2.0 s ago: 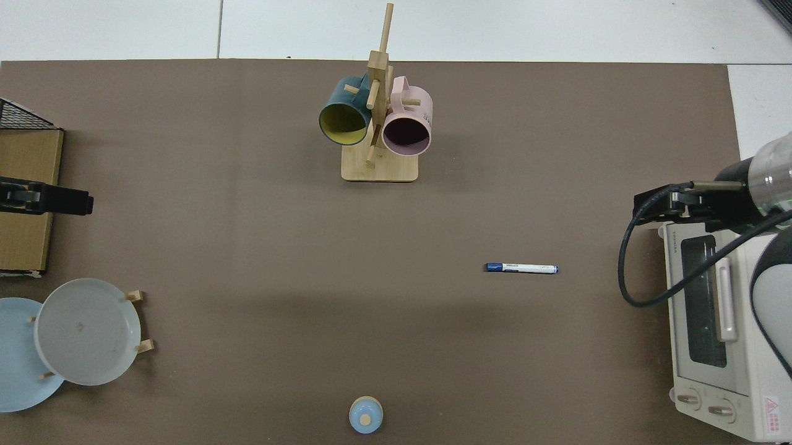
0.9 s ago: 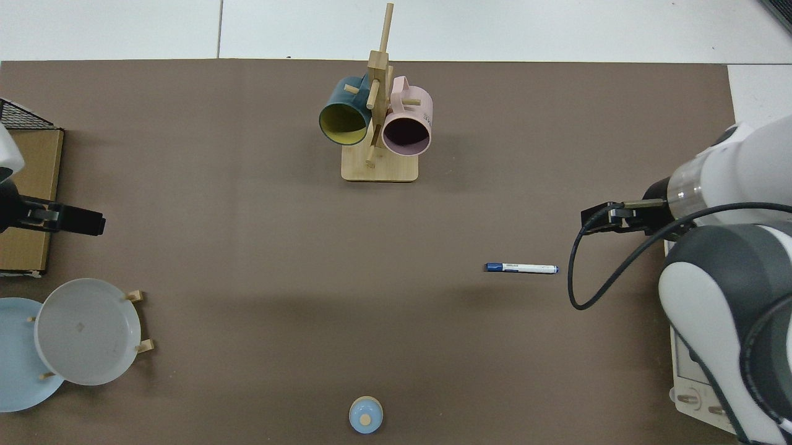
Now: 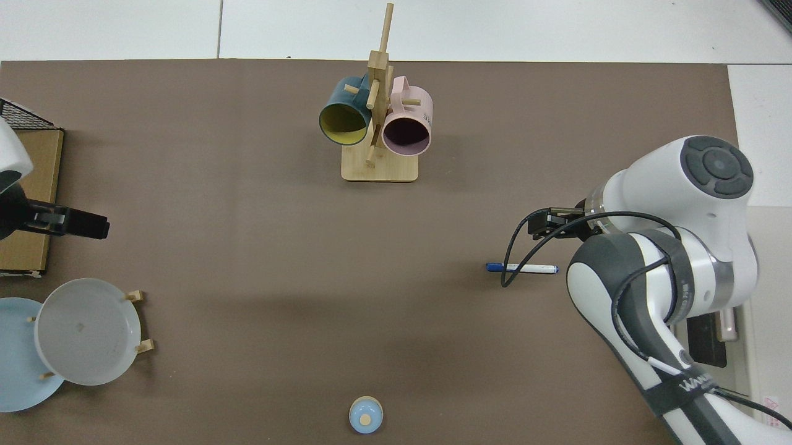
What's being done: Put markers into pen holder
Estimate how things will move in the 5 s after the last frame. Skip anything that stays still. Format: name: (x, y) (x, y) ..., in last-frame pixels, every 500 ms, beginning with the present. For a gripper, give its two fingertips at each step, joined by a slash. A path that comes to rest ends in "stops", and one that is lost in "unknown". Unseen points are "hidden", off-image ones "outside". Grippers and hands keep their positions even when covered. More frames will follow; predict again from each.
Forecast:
robot's left gripper: (103, 230)/(36, 221) (103, 231)/(36, 222) (104, 234)/(38, 225) (105, 237)/(40, 229) (109, 241)/(45, 233) stops
robot's right gripper: (585, 243)/(536, 235) (570, 259)/(528, 236) (564, 280)/(530, 248) (565, 274)/(543, 237) (560, 282)/(542, 244) (558, 284)/(545, 250) (559, 282)/(550, 252) (556, 279)/(551, 257) (556, 282)/(550, 260) (552, 281)/(549, 263) (548, 277)/(546, 268)

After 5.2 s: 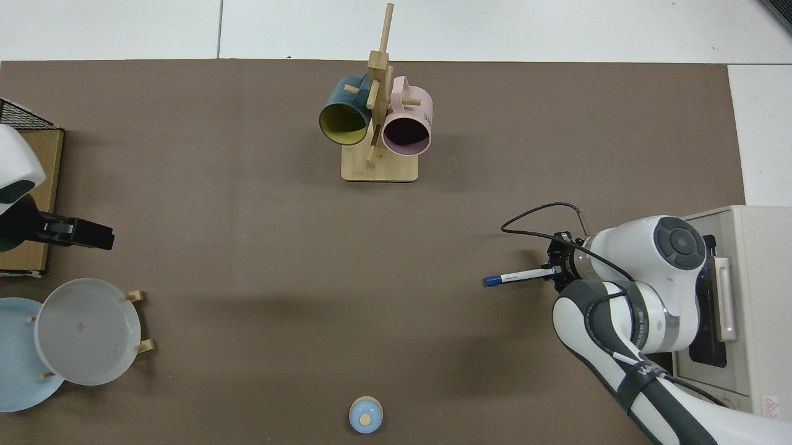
white marker with blue cap: (521, 276) (501, 264) (461, 258) (423, 269) (405, 274) (386, 276) (370, 275) (368, 269) (367, 274) (365, 279) (362, 281)
robot's left gripper: (108, 243)/(44, 235) (108, 242)/(44, 235) (136, 228)/(72, 215) (182, 236)/(126, 203) (213, 253)/(180, 200) (262, 288)/(246, 223) (317, 321)/(309, 254) (344, 329)/(337, 265) (340, 290)/(338, 277) (341, 291)/(339, 278) (332, 295)/(330, 283)
robot's right gripper: (547, 276)/(545, 269) (527, 262)/(525, 254) (492, 248)/(489, 239) (460, 261)/(456, 251) (435, 268)/(432, 257) (422, 273)/(419, 261) (412, 271)/(410, 259) (409, 267)/(407, 256) (408, 274)/(406, 263) (409, 275)/(406, 262) (433, 288)/(411, 226)

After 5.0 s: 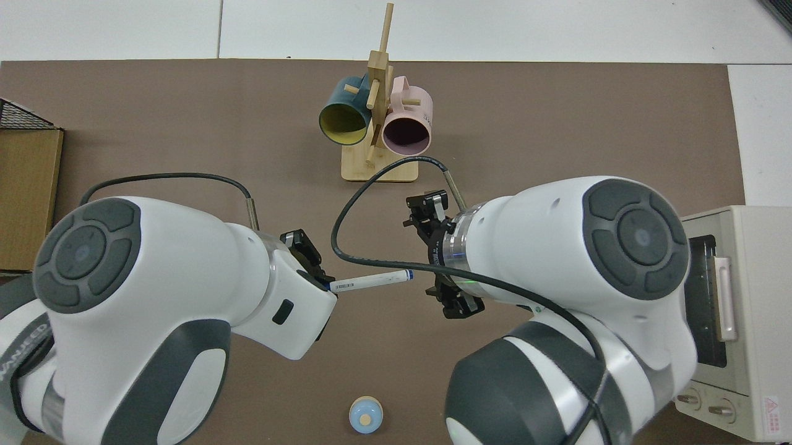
white marker with blue cap: (364, 282) (334, 272) (303, 265) (216, 253) (116, 244) (17, 235) (11, 232) hidden hidden hidden hidden
robot's left gripper: (333, 296)/(331, 283) (302, 286)/(299, 274) (254, 274)/(251, 262) (163, 267)/(160, 255) (46, 256)/(45, 242) outside outside outside outside outside outside
robot's right gripper: (429, 287)/(410, 226) (557, 281)/(502, 245) (669, 253)/(601, 249) (676, 235)/(612, 231) (710, 240)/(644, 236) (716, 213)/(650, 206) stops

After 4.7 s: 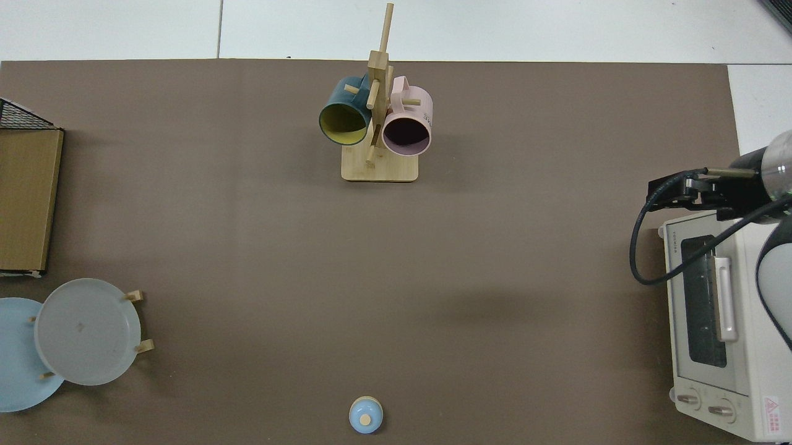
robot's left gripper: outside outside outside outside outside (7, 215)/outside (82, 213)/(9, 204) (95, 211)/(21, 210) (111, 211)/(38, 208) stops

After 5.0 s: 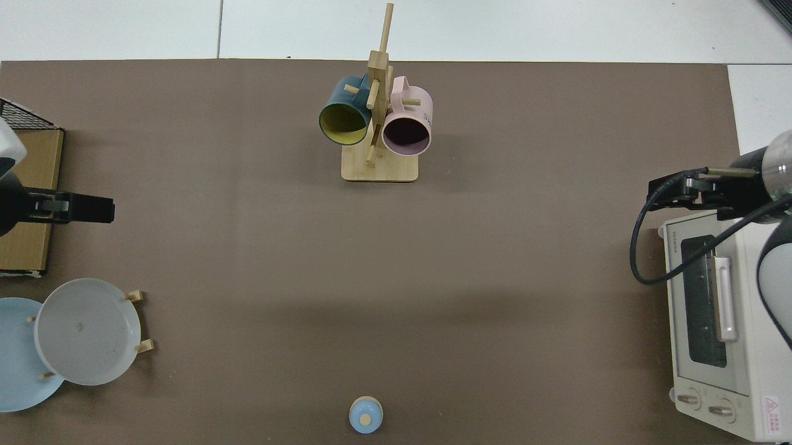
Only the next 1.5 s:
robot's right gripper: (717, 213)/(651, 204) (717, 213)/(651, 204) (723, 212)/(657, 209) (733, 215)/(665, 216)

